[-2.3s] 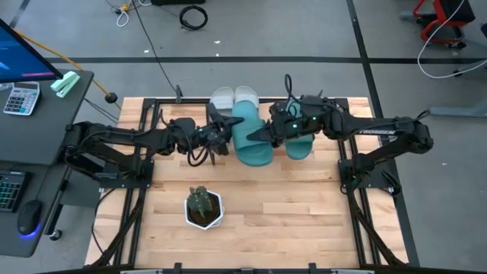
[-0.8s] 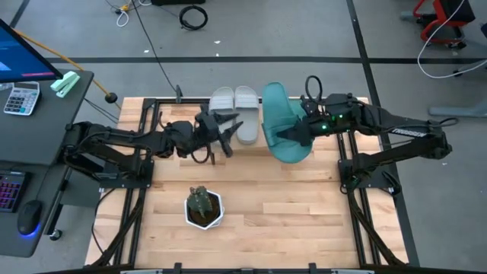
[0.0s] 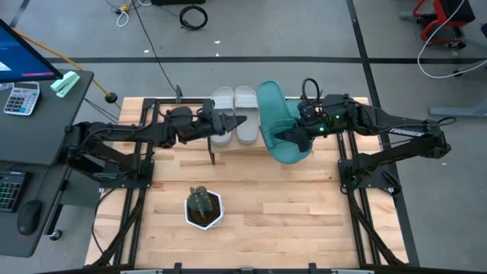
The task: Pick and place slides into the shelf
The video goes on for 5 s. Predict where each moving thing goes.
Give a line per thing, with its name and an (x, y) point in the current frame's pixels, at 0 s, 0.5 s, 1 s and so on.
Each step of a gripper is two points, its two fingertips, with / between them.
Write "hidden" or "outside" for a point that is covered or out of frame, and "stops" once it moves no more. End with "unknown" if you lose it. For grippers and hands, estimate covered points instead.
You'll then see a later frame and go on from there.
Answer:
teal slide sandal: (282, 124) (273, 128) (266, 133) (267, 116) (268, 99) (267, 90) (265, 93) (262, 96) (260, 95) stops
robot's left gripper: (246, 118)/(247, 117) (245, 115)/(246, 114) (243, 108)/(244, 106) (244, 111)/(245, 109) (246, 120)/(246, 118) (246, 119)/(247, 117) (252, 117)/(250, 115) (253, 119)/(252, 117) (252, 117)/(252, 116) (252, 116)/(252, 115) (251, 113)/(251, 113)
robot's right gripper: (275, 135)/(276, 133) (269, 139)/(270, 137) (263, 145)/(263, 143) (260, 140)/(260, 138) (262, 114)/(264, 113) (262, 97)/(264, 96) (262, 97)/(264, 97) (256, 104)/(257, 103) (254, 104)/(256, 103) (254, 102)/(257, 101) (267, 106)/(270, 105)

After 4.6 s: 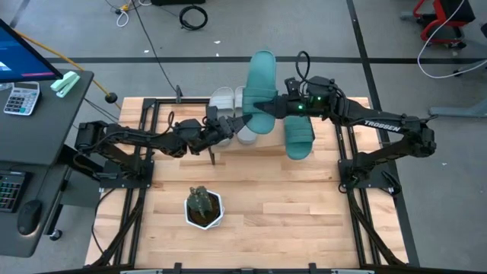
teal slide sandal: (260, 93) (259, 91) (266, 99) (272, 107) (275, 114) (274, 124) (275, 129) (274, 132) stops
robot's left gripper: (251, 115)/(251, 114) (250, 113)/(250, 112) (248, 125)/(249, 124) (269, 123)/(270, 122) (269, 131)/(270, 129) (267, 141)/(268, 139) (268, 145)/(269, 144) (267, 147)/(268, 146) stops
robot's right gripper: (254, 104)/(256, 103) (273, 106)/(277, 105) (317, 104)/(324, 102) (314, 108)/(321, 106) (328, 111)/(334, 108) (326, 111)/(333, 108) (326, 111)/(333, 108) stops

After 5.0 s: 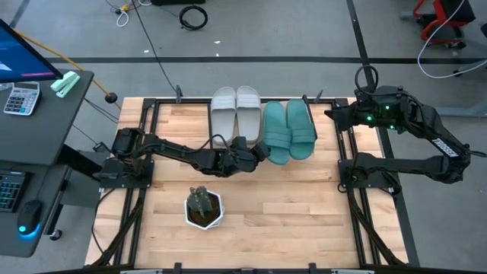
robot's left gripper: (268, 149)/(270, 148) (268, 149)/(270, 148) (268, 148)/(269, 147) (268, 146)/(269, 145) (268, 149)/(272, 146) (270, 149)/(274, 146) (268, 152)/(275, 148) (268, 157)/(276, 153) (274, 154)/(280, 151) (270, 155)/(277, 153) (269, 159)/(279, 156)

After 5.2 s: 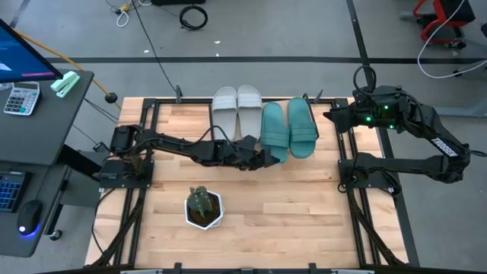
robot's left gripper: (269, 163)/(280, 161) (263, 160)/(270, 159) (260, 154)/(260, 154) (259, 151)/(259, 151) (262, 150)/(263, 150) (265, 147)/(265, 147) (264, 154)/(264, 154) (258, 154)/(258, 154) (260, 150)/(260, 150) stops

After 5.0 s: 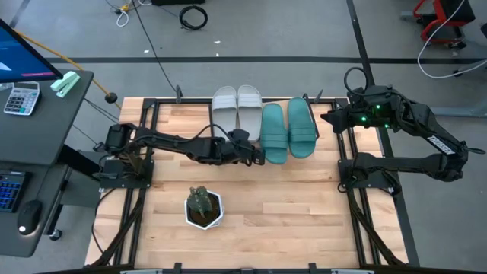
robot's left gripper: (260, 150)/(260, 150) (262, 150)/(263, 150) (252, 139)/(252, 139) (267, 119)/(267, 119) (270, 122)/(270, 122) (269, 119)/(270, 119) (270, 120)/(270, 121) (270, 124)/(270, 124) stops
robot's right gripper: (319, 116)/(326, 113) (320, 116)/(327, 113) (320, 119)/(326, 116) (338, 129)/(339, 129) (369, 129)/(369, 129) (360, 123)/(360, 123) (336, 119)/(336, 119) (332, 121)/(332, 121) (326, 133)/(326, 133) (315, 152)/(315, 152) (309, 158)/(309, 158)

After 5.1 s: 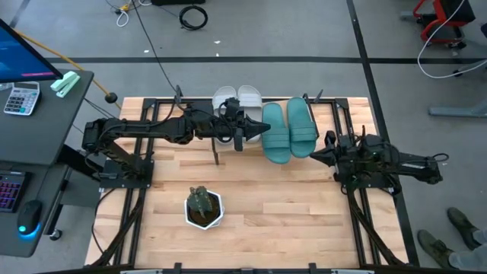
robot's left gripper: (270, 126)/(270, 126) (270, 126)/(270, 126) (270, 126)/(270, 126) (269, 122)/(269, 122) (269, 122)/(269, 123) (269, 123)/(269, 123) (269, 123)/(269, 123) (276, 136)/(276, 136) (266, 147)/(266, 148) (219, 146)/(219, 146) (186, 152)/(186, 153)

